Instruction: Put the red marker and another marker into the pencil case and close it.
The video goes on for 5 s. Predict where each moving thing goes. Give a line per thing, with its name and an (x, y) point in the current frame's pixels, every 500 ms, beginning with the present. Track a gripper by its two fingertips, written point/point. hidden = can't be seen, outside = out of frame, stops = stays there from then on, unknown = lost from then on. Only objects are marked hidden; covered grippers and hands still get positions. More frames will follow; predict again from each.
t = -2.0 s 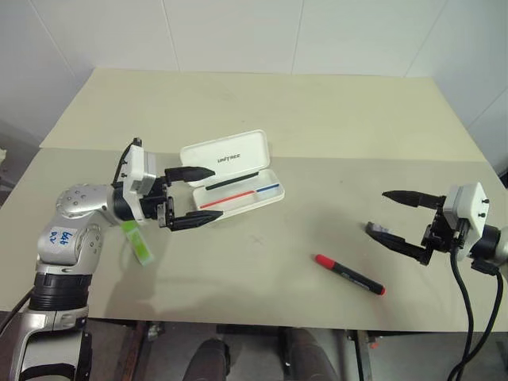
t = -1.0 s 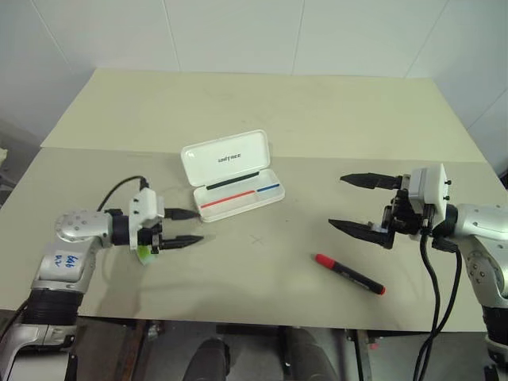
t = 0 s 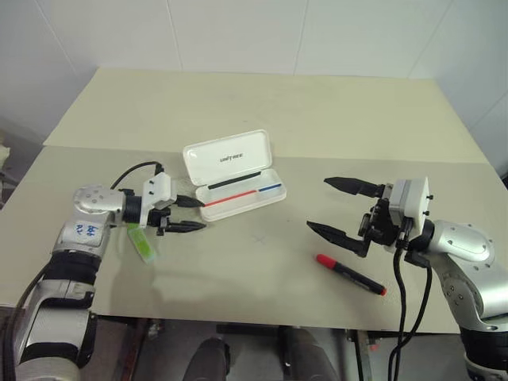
white pencil case: (233, 176) (233, 176) (239, 180) (249, 187) (264, 202) (268, 217) stops
left gripper: (205, 205)/(206, 225) (218, 211)/(217, 232) (222, 217)/(222, 233) (225, 223)/(226, 233) (232, 238)/(233, 245) (234, 251)/(234, 258) (241, 244)/(238, 266) (233, 214)/(229, 256) (206, 210)/(201, 255) (196, 207)/(190, 252) (184, 199)/(179, 243)
right gripper: (324, 180)/(306, 222) (329, 178)/(308, 220) (329, 171)/(308, 214) (328, 163)/(306, 207) (326, 160)/(304, 205) (322, 161)/(302, 206) (321, 161)/(302, 205) (327, 170)/(308, 210) (364, 228)/(346, 262) (357, 257)/(343, 287) (346, 259)/(338, 274)

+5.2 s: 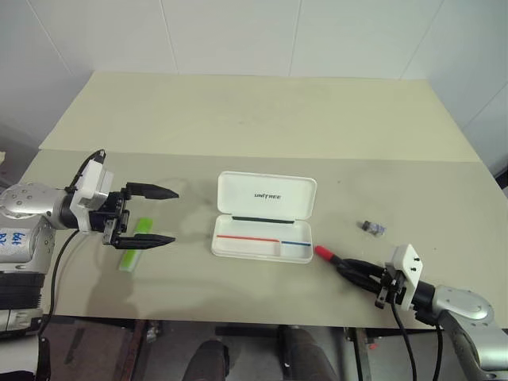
red-capped black marker: (348, 268) (351, 245) (318, 214) (273, 221) (262, 223) stops
green highlighter: (136, 244) (136, 244) (136, 244) (136, 244) (136, 244) (136, 244) (136, 244) (136, 244) (136, 244) (138, 243) (146, 227)
left gripper: (179, 196)/(175, 239) (180, 196)/(178, 239) (178, 200)/(178, 241) (177, 207)/(180, 246) (180, 207)/(185, 246) (173, 199)/(186, 236) (132, 214)/(162, 237) (112, 232)/(149, 243) (122, 237)/(152, 242) (131, 236)/(152, 240) (141, 220)/(156, 225)
right gripper: (341, 260)/(337, 268) (344, 237)/(341, 247) (311, 206)/(310, 217) (269, 214)/(268, 226) (256, 208)/(255, 234) (264, 192)/(264, 236) (294, 177)/(291, 221) (308, 170)/(301, 213) stops

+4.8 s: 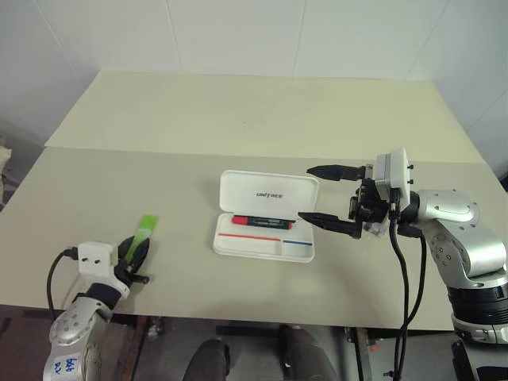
green highlighter: (140, 242) (155, 204) (185, 212) (222, 226) (242, 236) (243, 243) (250, 242) (250, 247) stops
left gripper: (134, 236)/(149, 238) (152, 197)/(166, 206) (189, 202)/(194, 220) (226, 216)/(227, 234) (246, 227)/(247, 243) (247, 235)/(246, 250) (255, 231)/(254, 250) (256, 221)/(255, 256) (247, 202)/(245, 244) (215, 184)/(211, 229) (209, 179)/(206, 225)
right gripper: (306, 171)/(298, 214) (310, 173)/(301, 214) (329, 183)/(317, 224) (334, 202)/(324, 248) (341, 198)/(326, 244) (342, 195)/(325, 241) (343, 192)/(325, 237) (344, 189)/(325, 234) (348, 192)/(332, 231) (366, 204)/(355, 233) (370, 212)/(363, 230)

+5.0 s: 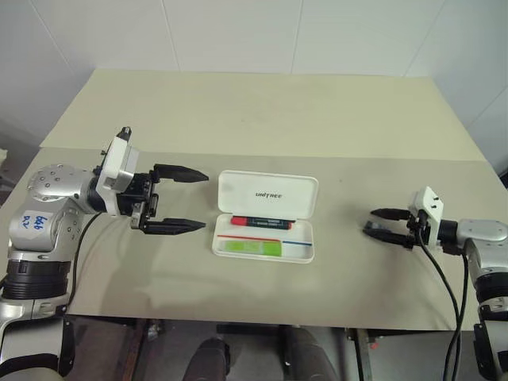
white pencil case: (266, 217) (266, 217) (266, 217) (266, 217) (266, 217) (266, 217) (266, 217) (266, 217) (266, 217) (269, 216) (271, 231)
small dark eraser in a purple sleeve: (375, 229) (370, 223) (315, 239) (294, 249) (294, 250) (295, 250) (295, 250) (295, 250) (295, 250) (298, 251) (299, 252)
left gripper: (209, 179)/(206, 225) (210, 178)/(206, 225) (216, 194)/(212, 240) (222, 206)/(220, 250) (224, 203)/(221, 248) (224, 201)/(223, 246) (201, 194)/(203, 222) (188, 193)/(189, 196) (197, 175)/(198, 179) (221, 176)/(222, 180) (235, 190)/(235, 194)
right gripper: (370, 212)/(363, 230) (360, 217)/(357, 224) (303, 233)/(301, 242) (283, 243)/(281, 253) (283, 233)/(282, 253) (286, 209)/(284, 250) (357, 191)/(345, 229) (352, 187)/(341, 227) (322, 194)/(320, 241) (319, 197)/(315, 243) (318, 198)/(314, 243)

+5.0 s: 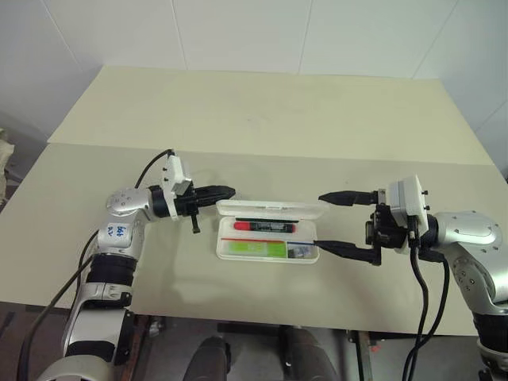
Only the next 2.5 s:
left gripper: (235, 190)/(235, 194) (243, 221)/(243, 225) (250, 235)/(250, 238) (255, 242)/(254, 245) (227, 213)/(230, 229) (186, 171)/(194, 204)
right gripper: (318, 198)/(314, 243) (344, 188)/(336, 229) (341, 187)/(331, 229) (336, 183)/(323, 225) (345, 185)/(332, 227) (361, 190)/(348, 229)

